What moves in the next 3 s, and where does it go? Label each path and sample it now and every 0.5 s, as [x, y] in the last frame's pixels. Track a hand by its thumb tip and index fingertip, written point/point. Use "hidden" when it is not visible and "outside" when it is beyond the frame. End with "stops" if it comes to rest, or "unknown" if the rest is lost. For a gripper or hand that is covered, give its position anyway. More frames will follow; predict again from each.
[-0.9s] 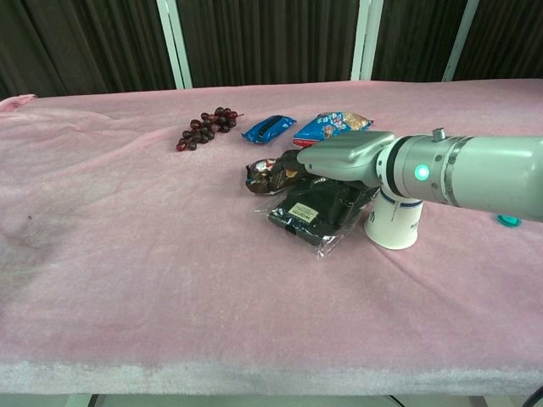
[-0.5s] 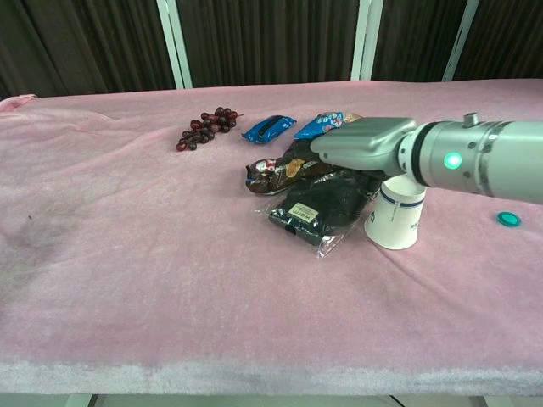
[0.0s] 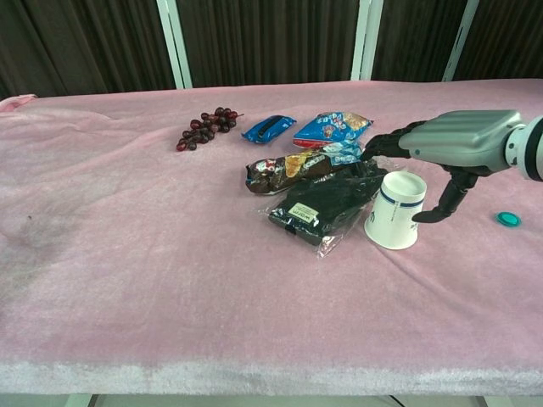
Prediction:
white paper cup: [395, 211] [395, 209] [418, 196] [490, 185] [505, 196] [513, 203] [513, 203]
robot hand: [413, 219]/[362, 159] [405, 221]/[370, 173] [425, 207]/[400, 172] [498, 196]/[469, 161] [519, 208]/[474, 155] [532, 215]/[477, 151] outside

